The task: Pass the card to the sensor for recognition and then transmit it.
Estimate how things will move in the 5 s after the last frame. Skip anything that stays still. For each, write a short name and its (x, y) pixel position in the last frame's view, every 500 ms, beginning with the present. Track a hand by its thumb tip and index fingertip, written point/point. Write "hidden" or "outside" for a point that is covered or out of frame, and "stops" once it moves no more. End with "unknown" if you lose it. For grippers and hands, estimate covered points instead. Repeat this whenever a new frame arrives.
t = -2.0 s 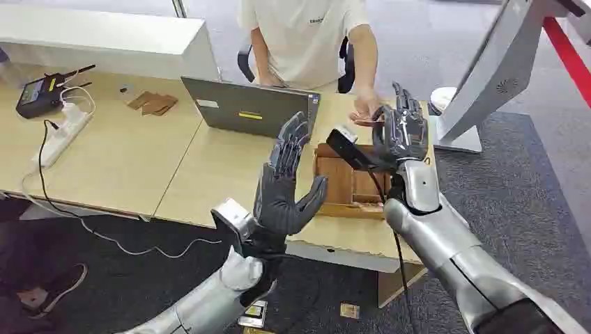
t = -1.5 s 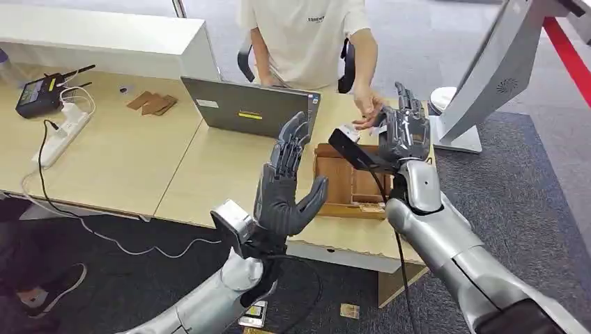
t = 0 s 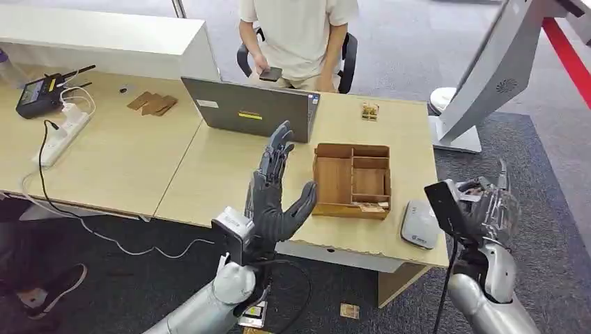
white ID card: (470, 197) (447, 199) (439, 219) (440, 227) (440, 227) (439, 227) (441, 226) (454, 204) (485, 150) (443, 127) (406, 109)
left robot hand: (312, 183)/(287, 122) (312, 180)/(287, 118) (315, 181)/(290, 118) (319, 185)/(297, 121) (325, 188)/(304, 122) (329, 190)/(307, 124) (331, 191)/(310, 125) (335, 194)/(316, 127) (342, 200)/(325, 132) (349, 202)/(334, 132) (355, 204)/(341, 132)
right robot hand: (464, 201)/(459, 189) (444, 204)/(439, 193) (440, 224)/(434, 215) (442, 232)/(437, 223) (441, 232)/(435, 223) (440, 232)/(434, 223) (443, 231)/(437, 222) (456, 210)/(451, 199) (484, 158)/(480, 143) (442, 134)/(438, 120) (405, 116)/(401, 104)
human hand on the right: (319, 90)/(326, 97) (318, 90)/(324, 96) (318, 90)/(324, 96) (318, 90)/(324, 96) (318, 89)/(324, 95) (329, 78)/(336, 89) (330, 100)/(340, 110) (339, 107)/(350, 118) (361, 94)/(370, 105) (383, 99)/(393, 104) (397, 102)/(408, 103)

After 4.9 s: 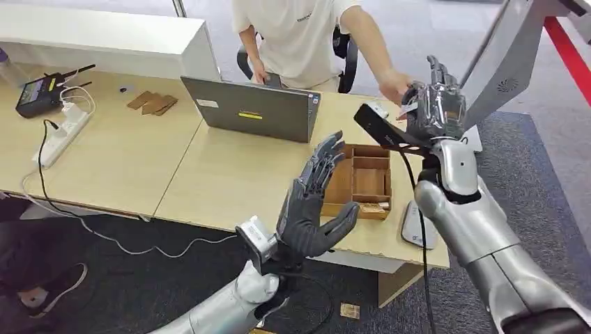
white ID card: (410, 108) (390, 113) (361, 108) (346, 105) (337, 103) stops
black smartphone: (272, 83) (269, 80) (271, 79) (272, 72) (273, 64) (274, 59) (273, 60) (271, 64) (268, 68) (266, 73) (265, 74)
left robot hand: (355, 204)/(341, 132) (356, 205)/(343, 133) (356, 205)/(344, 134) (344, 200)/(328, 134) (333, 195)/(314, 131) (328, 190)/(307, 126) (329, 189)/(308, 126) (331, 190)/(311, 126) (334, 191)/(315, 127) (336, 193)/(319, 127) (326, 192)/(323, 129)
right robot hand: (409, 114)/(404, 102) (390, 123)/(385, 113) (383, 130)/(390, 96) (398, 151)/(419, 109) (399, 172)/(436, 126) (385, 189)/(430, 146) (379, 205)/(416, 160) (376, 214)/(407, 168) (374, 220)/(398, 173) (372, 227)/(390, 179) (367, 226)/(382, 178)
human hand on the left: (268, 77)/(262, 84) (265, 72)/(260, 81) (267, 71)/(262, 80) (267, 64)/(263, 73) (269, 57)/(265, 65) (271, 52)/(266, 61) (270, 53)/(265, 62) (268, 57)/(263, 66) (267, 61)/(260, 70) (265, 65)/(257, 74) (265, 65)/(257, 75)
human hand on the right: (400, 102)/(412, 102) (384, 100)/(394, 104) (364, 99)/(371, 105) (342, 90)/(350, 100) (338, 52)/(346, 59) (353, 4)/(359, 3) outside outside outside outside outside

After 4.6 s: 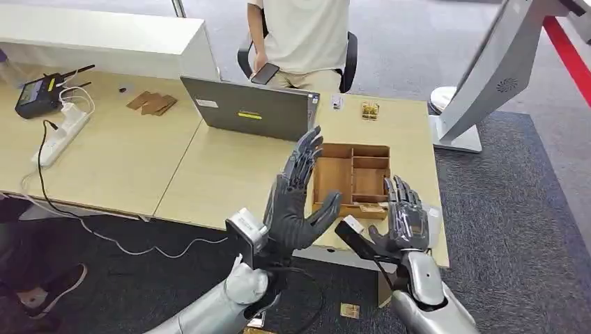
tan card: (371, 208) (371, 208) (371, 208) (371, 208) (371, 208) (373, 210) (378, 203) (386, 177) (398, 145) (407, 127) (406, 116)
left robot hand: (337, 193)/(319, 127) (323, 192)/(323, 129) (309, 191)/(327, 131) (306, 190)/(327, 131) (310, 192)/(327, 132) (330, 201)/(330, 134) (350, 208)/(333, 136) (354, 210)/(340, 138) (363, 215)/(352, 141) (371, 219)/(363, 143) (373, 218)/(365, 143)
right robot hand: (371, 228)/(388, 180) (366, 226)/(381, 177) (361, 224)/(374, 175) (360, 222)/(373, 174) (363, 218)/(372, 181) (372, 215)/(374, 199) (381, 208)/(381, 197) (388, 182)/(387, 170) (402, 149)/(398, 136) (410, 132)/(406, 120) (409, 132)/(408, 117)
human hand on the right: outside outside outside outside outside outside outside (364, 8)/(372, 6) (381, 60)/(390, 65) (402, 118)/(406, 128) (404, 108)/(416, 108)

